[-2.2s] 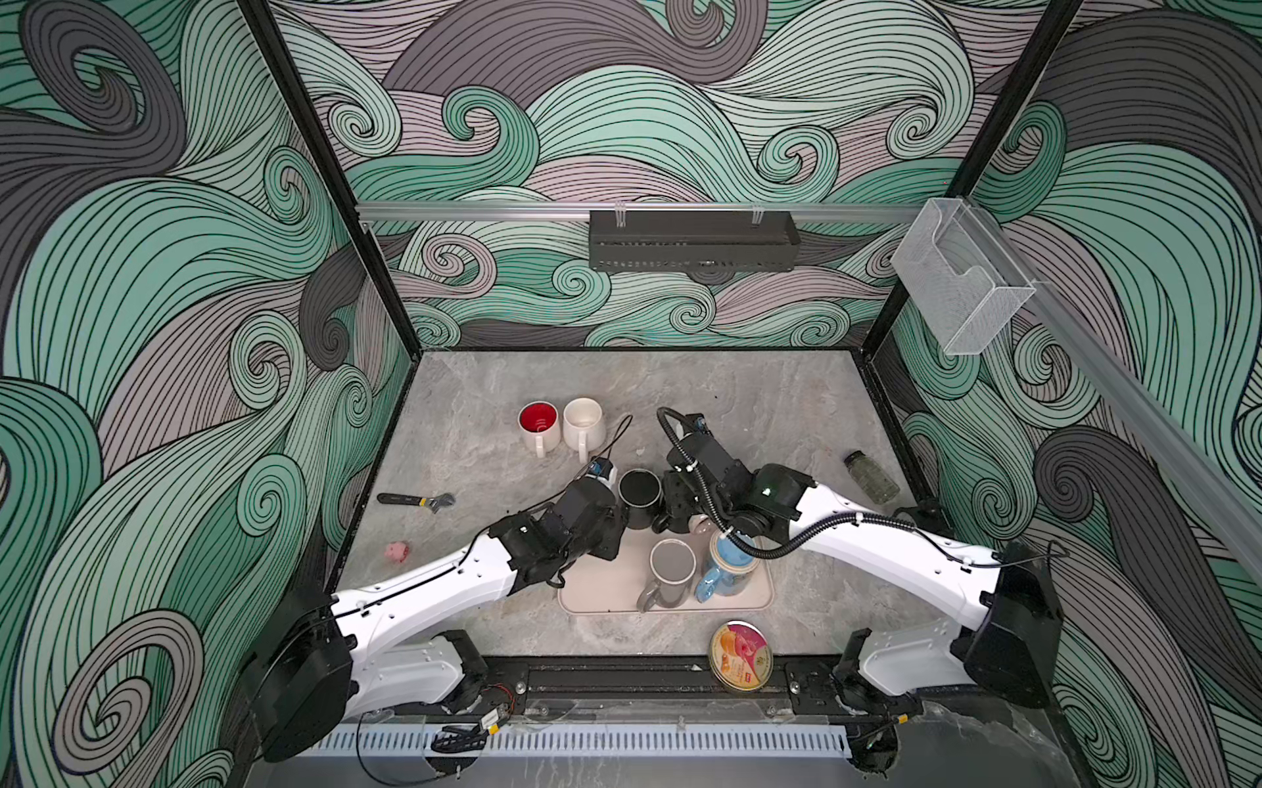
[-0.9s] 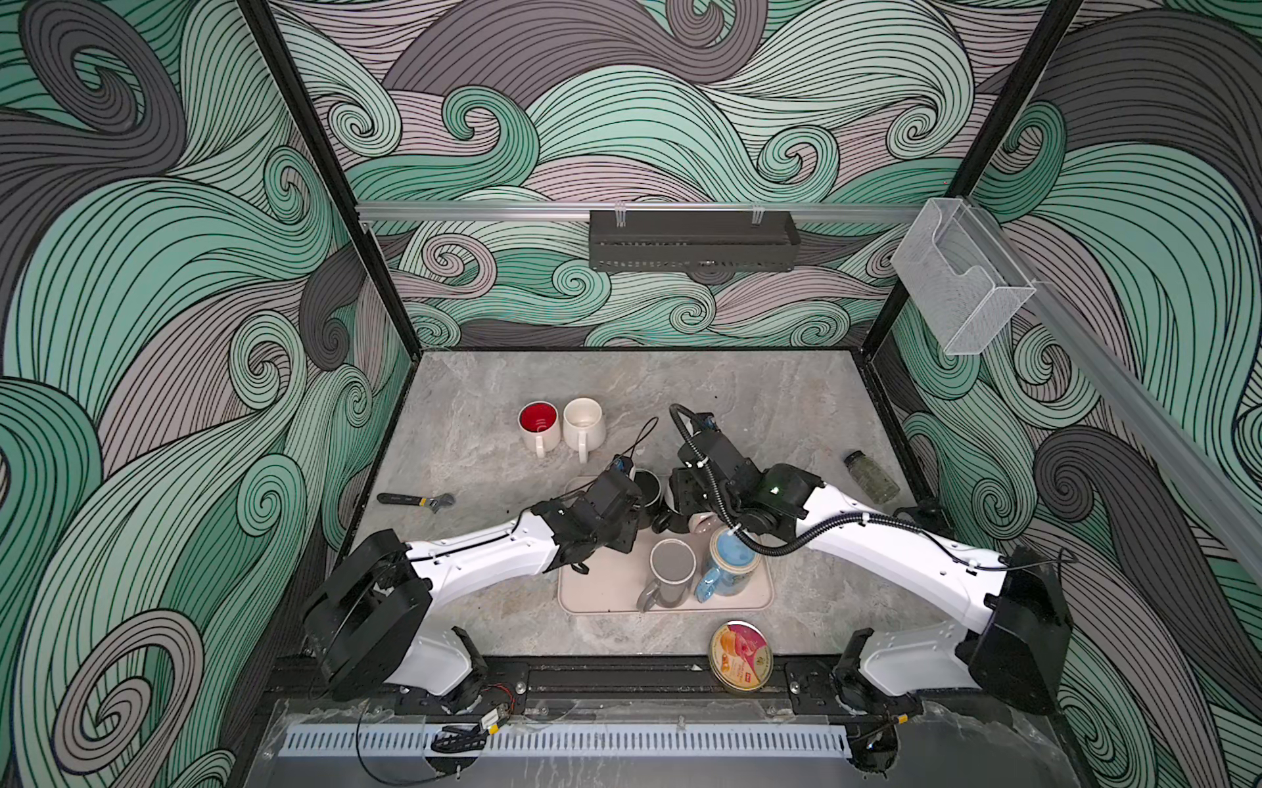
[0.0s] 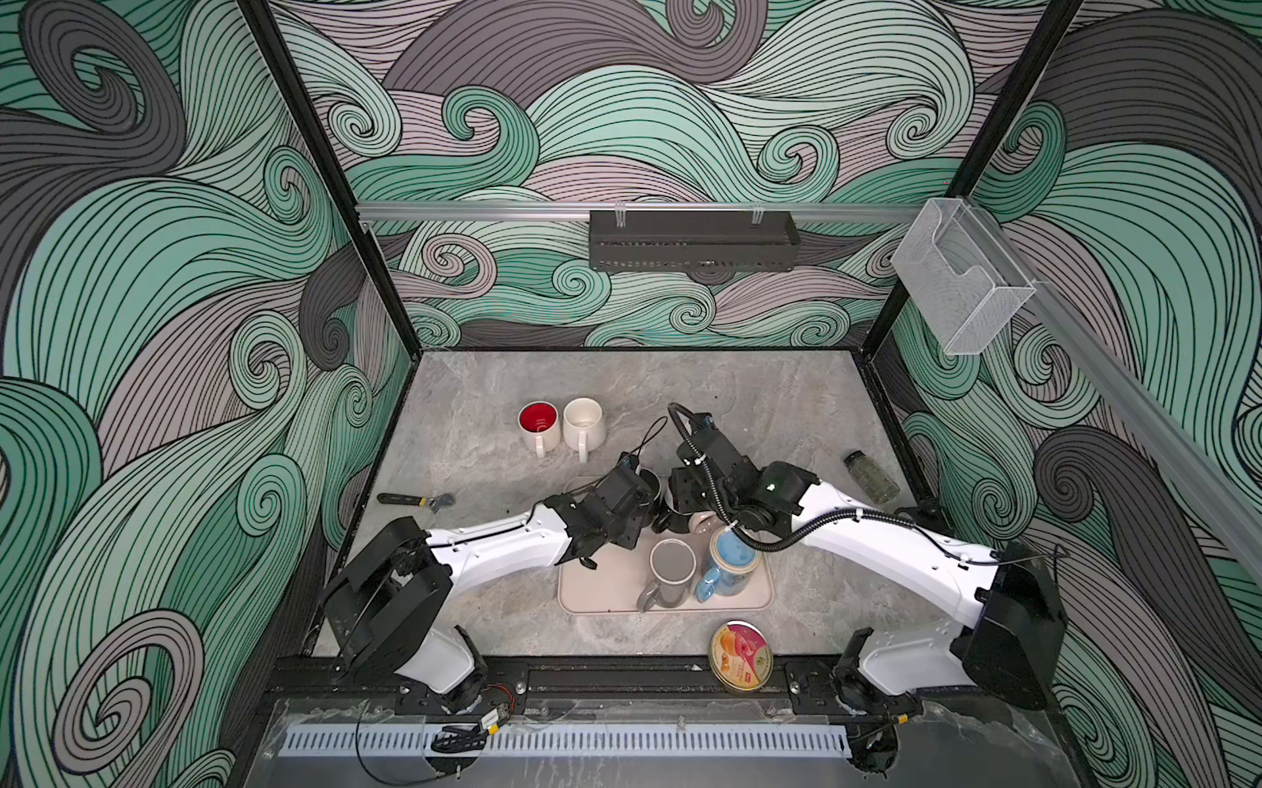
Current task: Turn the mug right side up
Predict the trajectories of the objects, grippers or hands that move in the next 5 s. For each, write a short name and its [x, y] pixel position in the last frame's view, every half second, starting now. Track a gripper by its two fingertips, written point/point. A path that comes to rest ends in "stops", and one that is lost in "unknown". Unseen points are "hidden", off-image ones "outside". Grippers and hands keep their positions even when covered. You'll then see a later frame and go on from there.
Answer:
black mug: [639, 498] [635, 494] [633, 475] [632, 393] [617, 380] [635, 382] [628, 376] [622, 349] [630, 347] [641, 354] [637, 355]
robot's left gripper: [616, 512]/[632, 517] [616, 512]/[624, 515] [616, 494]/[624, 498] [614, 411]/[623, 414] [608, 395]/[616, 396] [625, 396]/[632, 395] [617, 395]/[621, 391] [618, 371]/[618, 367] [624, 370]/[623, 365] [637, 382]/[637, 378] [634, 384]/[634, 377]
robot's right gripper: [670, 483]/[695, 481] [670, 483]/[695, 481] [681, 459]/[706, 459] [682, 378]/[705, 382] [674, 352]/[694, 358] [670, 389]/[686, 397] [666, 378]/[675, 390] [658, 374]/[659, 387] [650, 376]/[652, 390] [648, 372]/[650, 384] [642, 376]/[643, 381]

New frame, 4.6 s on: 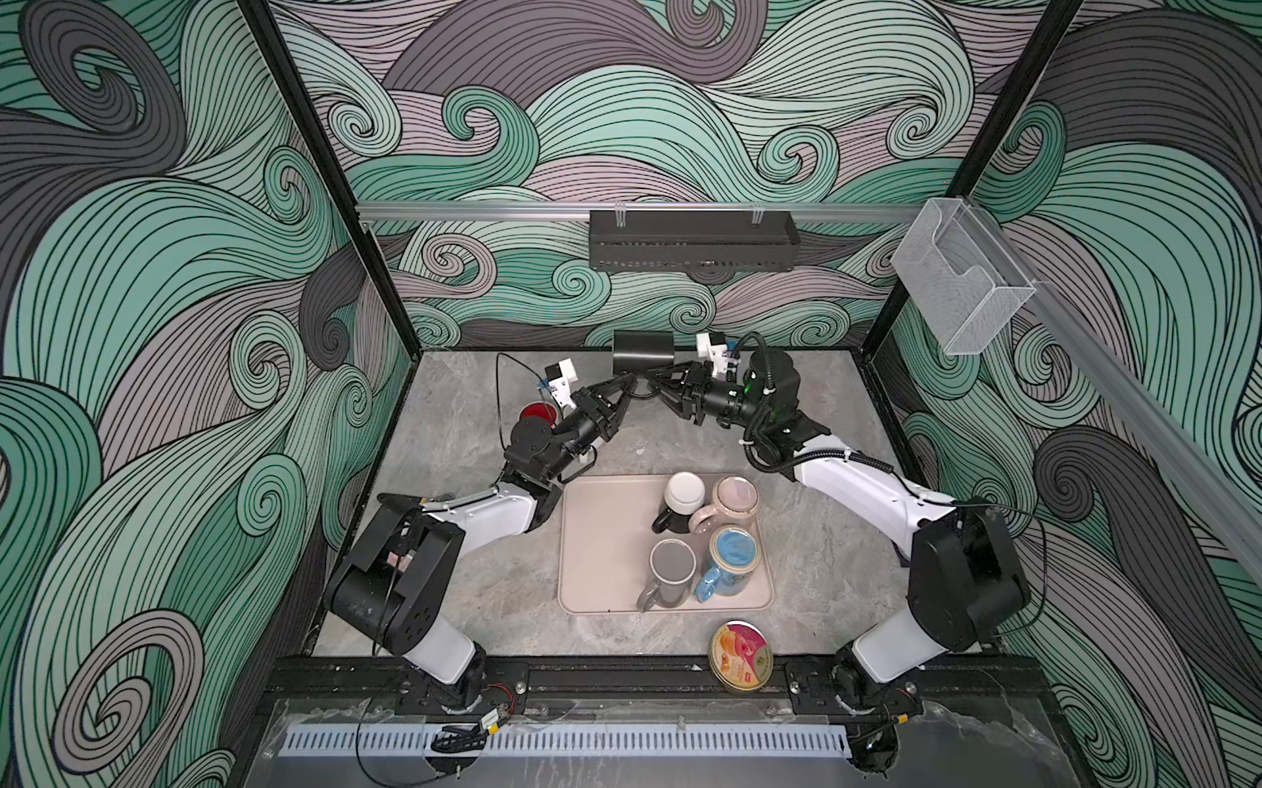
black mug: [643, 355] [637, 356] [633, 372] [629, 391] [635, 412] [630, 418] stops
robot's left gripper: [637, 382]/[636, 378] [631, 393]/[633, 380] [546, 429]/[590, 415] [543, 448]/[589, 439] [541, 449]/[588, 439] [540, 453]/[587, 443] [537, 457]/[584, 446] [535, 459]/[582, 448] [532, 463]/[580, 451] [535, 464]/[582, 456] [596, 462]/[638, 467]
robot's right gripper: [647, 373]/[649, 383] [641, 375]/[643, 380] [640, 387]/[644, 392] [635, 410]/[642, 411] [640, 428]/[647, 428] [633, 432]/[640, 431] [629, 439]/[636, 438] [626, 441]/[633, 440] [616, 436]/[630, 434] [624, 409]/[641, 407] [647, 415]/[673, 410]

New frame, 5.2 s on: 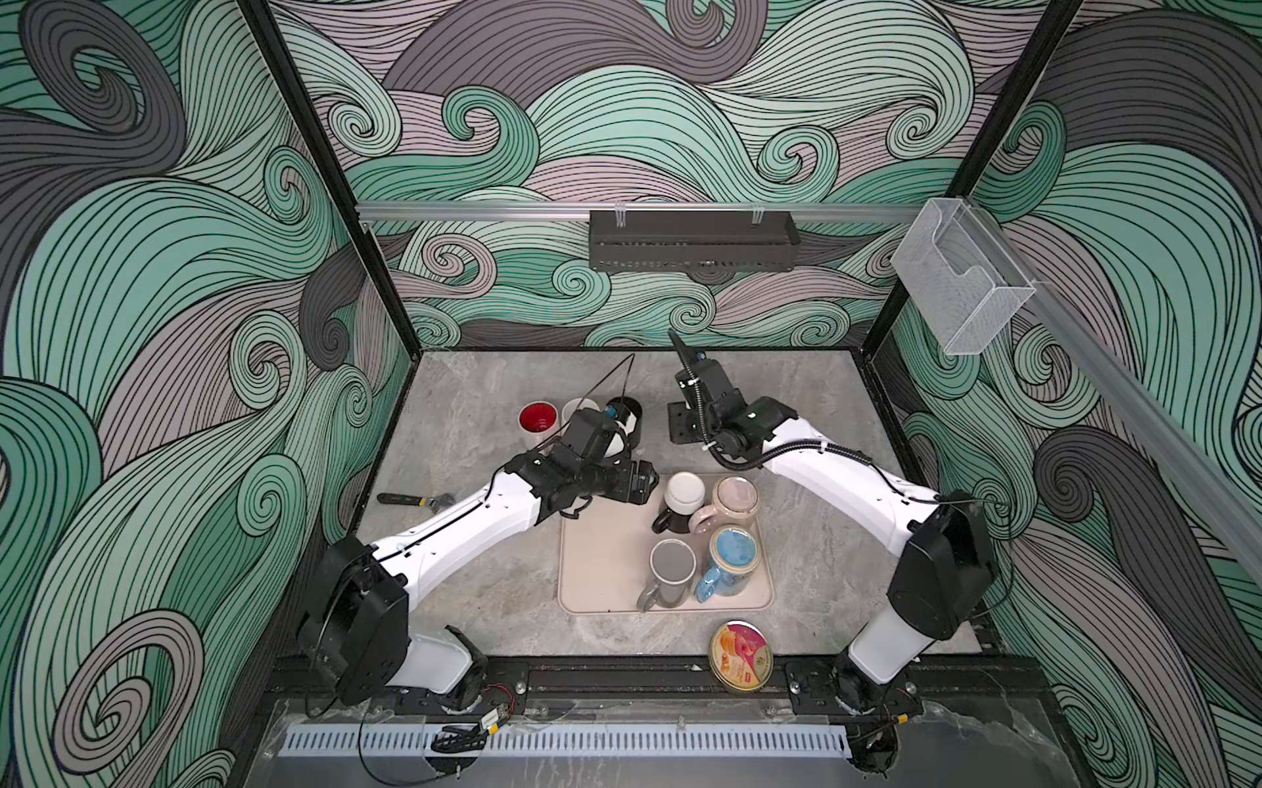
black and white mug: [680, 500] [680, 500] [680, 500] [680, 500] [680, 499] [680, 498] [675, 489] [668, 481] [661, 475] [654, 470] [653, 452]
robot's left gripper: [618, 472]/[658, 481] [639, 492]/[677, 505] [640, 502]/[678, 518] [646, 506]/[678, 522] [650, 510]/[678, 525] [649, 507]/[664, 514] [648, 504]/[655, 507] [641, 507]/[648, 510] [637, 504]/[644, 507] [631, 490]/[638, 494] [628, 477]/[635, 481]
robot's right gripper: [671, 417]/[697, 414] [700, 393]/[729, 395] [705, 401]/[732, 402] stops

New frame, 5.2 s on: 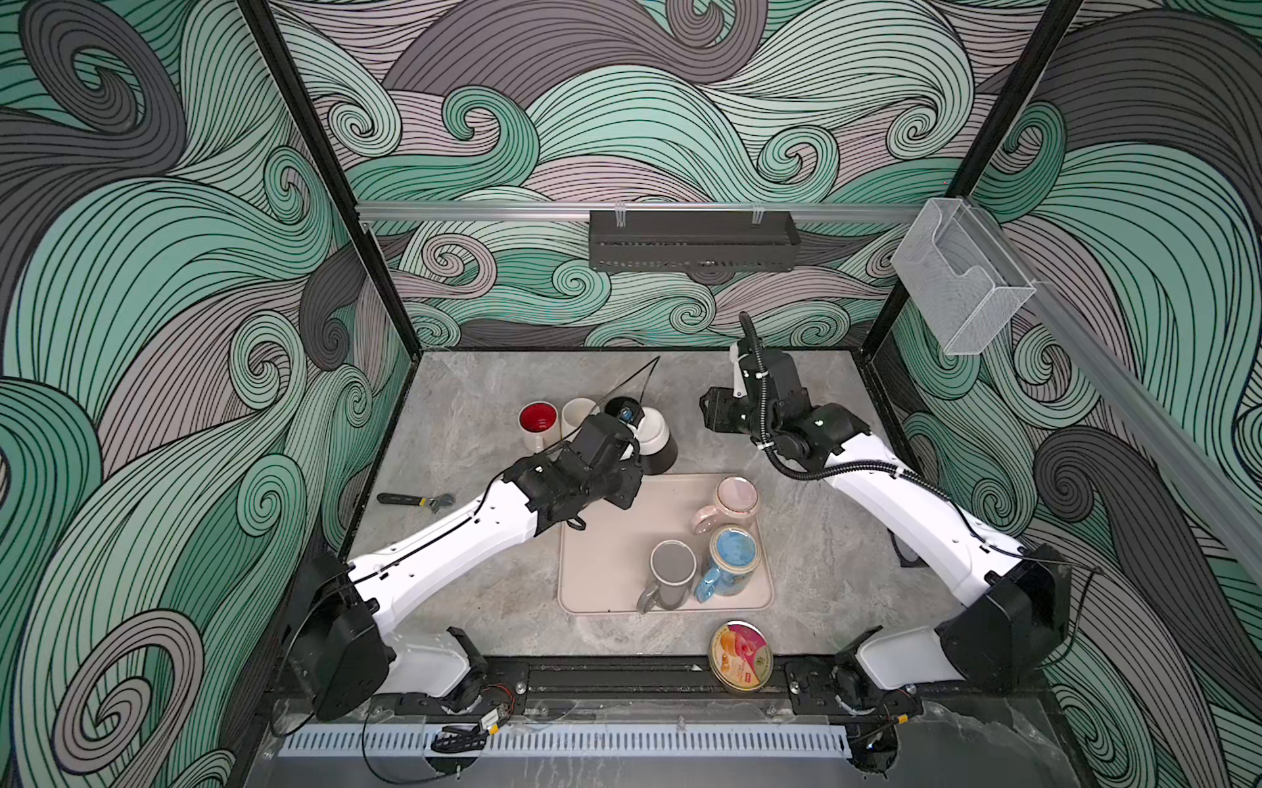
black and white mug: [653, 441] [637, 398] [599, 370] [611, 349] [623, 344] [628, 344] [628, 343] [629, 340] [633, 338] [640, 345] [665, 368]
robot's left gripper: [627, 465]/[634, 469] [614, 427]/[622, 430] [596, 405]/[602, 405] [617, 383]/[620, 381] [630, 379]/[632, 376] [634, 380]/[635, 377] [642, 383]/[643, 381] [644, 377]/[646, 375] [644, 403]/[661, 394] [601, 418]/[634, 415] [578, 438]/[617, 437]
robot's right gripper: [701, 401]/[727, 403] [700, 406]/[725, 409] [689, 385]/[705, 391] [667, 376]/[671, 382] [655, 382]/[657, 386] [648, 374]/[648, 377] [646, 373]/[646, 376] [641, 365]/[640, 368] [645, 364]/[646, 366] [654, 364]/[655, 366] [673, 393]/[677, 396]

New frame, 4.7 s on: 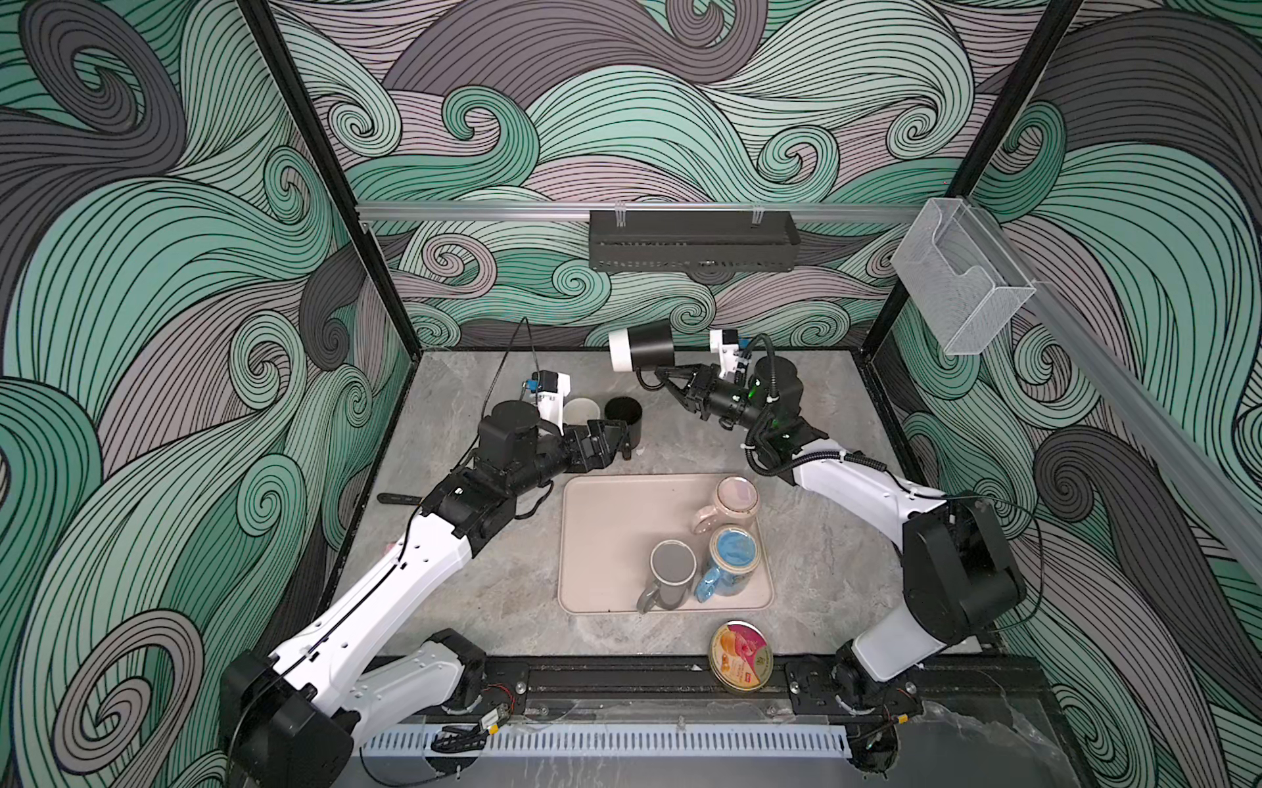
black and white mug: [643, 351] [680, 380] [685, 392] [673, 411] [668, 414] stops
robot's left gripper: [589, 430]/[626, 427] [576, 442]/[616, 440] [574, 443]/[613, 441] [573, 449]/[613, 447] [570, 452]/[610, 449] [569, 451]/[609, 449] [567, 454]/[608, 452] stops
robot's right gripper: [657, 370]/[659, 373] [689, 395]/[694, 397] [687, 409]/[693, 409] [676, 430]/[683, 429] [671, 432]/[677, 431] [667, 436]/[673, 435] [666, 439]/[673, 439] [666, 440]/[672, 440] [661, 441]/[668, 440] [650, 440]/[667, 439] [659, 421]/[680, 418]

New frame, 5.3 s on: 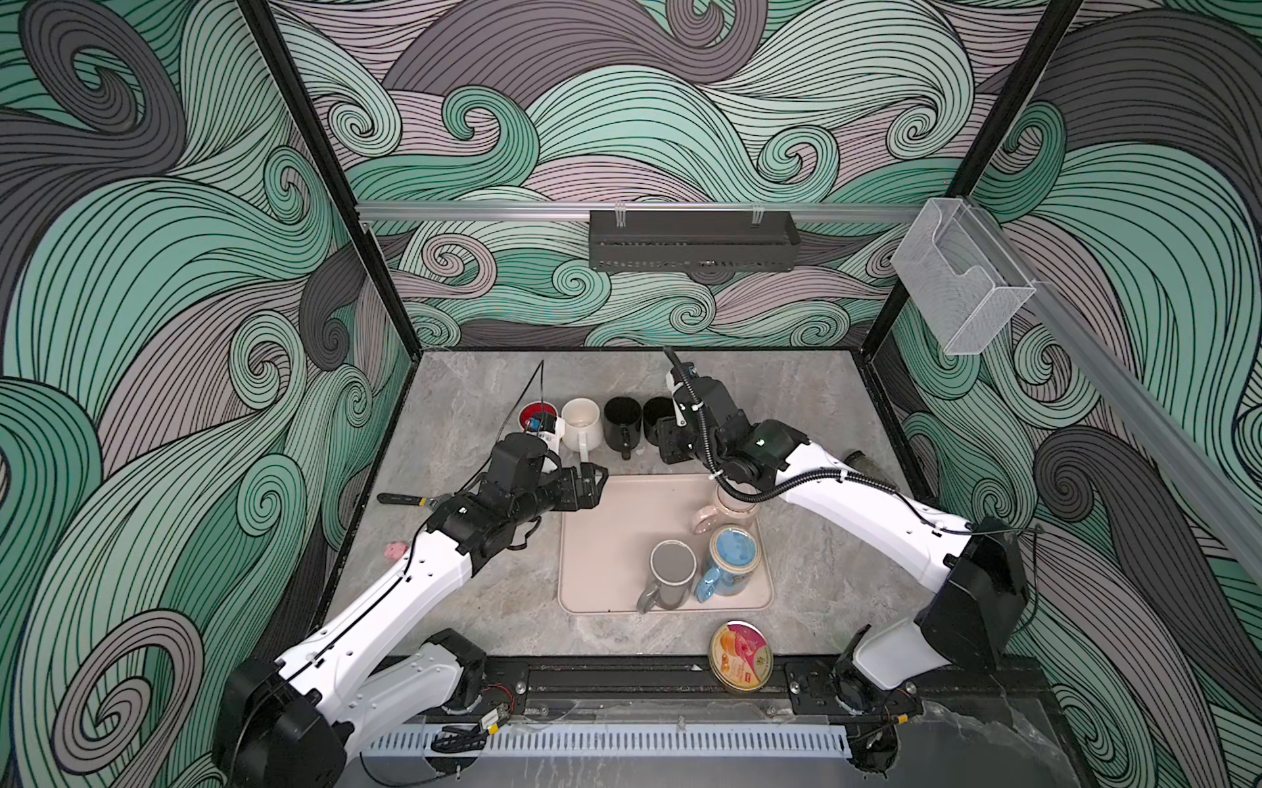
gray mug: [670, 573] [670, 573] [670, 573] [670, 573] [672, 570] [674, 567] [672, 563] [665, 559] [626, 512] [570, 446] [578, 408]
robot's left gripper: [566, 475]/[608, 474] [593, 511]/[632, 526] [618, 547]/[657, 576] [626, 563]/[660, 592] [639, 570]/[664, 591] [641, 573]/[659, 589] [646, 576]/[654, 583] [637, 572]/[643, 576] [613, 533]/[619, 537] [562, 474]/[569, 475] [584, 429]/[588, 429]
robot's right gripper: [654, 431]/[676, 427] [665, 439]/[688, 433] [682, 443]/[707, 439] [690, 450]/[716, 448] [694, 452]/[719, 451] [697, 452]/[722, 452] [697, 449]/[721, 450] [697, 448]/[721, 450] [706, 436]/[730, 439] [675, 429]/[691, 429] [647, 422]/[649, 423]

